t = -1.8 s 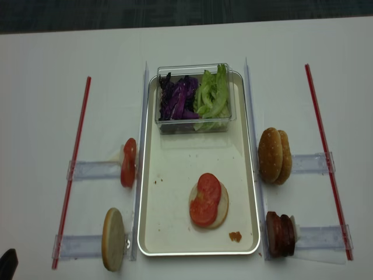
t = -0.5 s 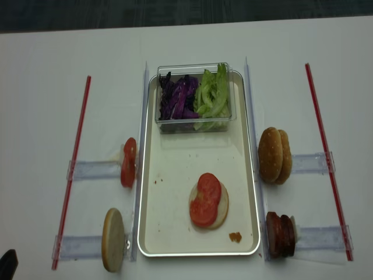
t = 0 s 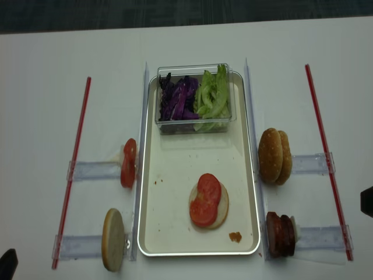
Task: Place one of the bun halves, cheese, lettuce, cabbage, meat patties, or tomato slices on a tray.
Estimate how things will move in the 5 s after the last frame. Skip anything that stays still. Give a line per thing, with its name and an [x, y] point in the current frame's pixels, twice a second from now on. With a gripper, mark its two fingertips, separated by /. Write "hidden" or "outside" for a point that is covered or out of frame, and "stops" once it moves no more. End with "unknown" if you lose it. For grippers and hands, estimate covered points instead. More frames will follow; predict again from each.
robot's right gripper: outside outside [363, 197]/outside [334, 209]/outside [287, 233]/[329, 232] [251, 224]/[291, 218] [244, 216]/[283, 213] [246, 226]/[285, 223] [238, 223]/[277, 222] [243, 224]/[282, 223] [236, 228]/[274, 227]

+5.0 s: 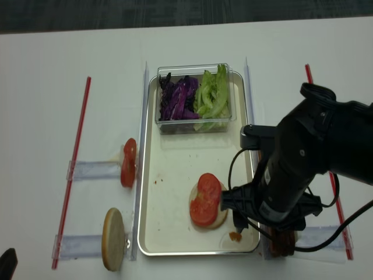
round meat slice: [272, 233] [272, 233] [273, 233] [275, 233] [276, 233] [275, 224] [262, 216] [236, 206] [208, 196] [194, 187] [194, 180]
robot's right gripper: [236, 227]/[274, 226] [241, 232]/[271, 231] [254, 233]/[264, 233] [257, 235]/[266, 234] [267, 233]/[276, 232] [268, 223]/[277, 222] [261, 217]/[269, 216] [228, 207]/[236, 207] [195, 196]/[203, 196] [175, 190]/[181, 191] [174, 179]/[180, 180]

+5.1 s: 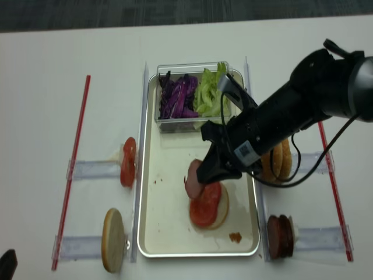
round meat slice: [195, 179] [197, 188] [200, 195] [201, 195] [202, 196] [203, 197] stops
robot's right gripper: [179, 178]/[184, 179] [180, 189]/[185, 190] [188, 191]/[193, 192] [191, 192]/[196, 194] [190, 193]/[202, 196] [192, 189]/[210, 193] [207, 173]/[227, 175] [226, 163]/[248, 164] [248, 155]/[271, 153] [267, 150]/[292, 147] [316, 119]/[339, 118]

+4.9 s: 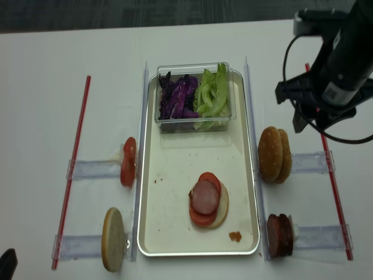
robot's right gripper: [305, 126]/[329, 124] [353, 102]/outside outside outside outside outside outside outside outside outside outside

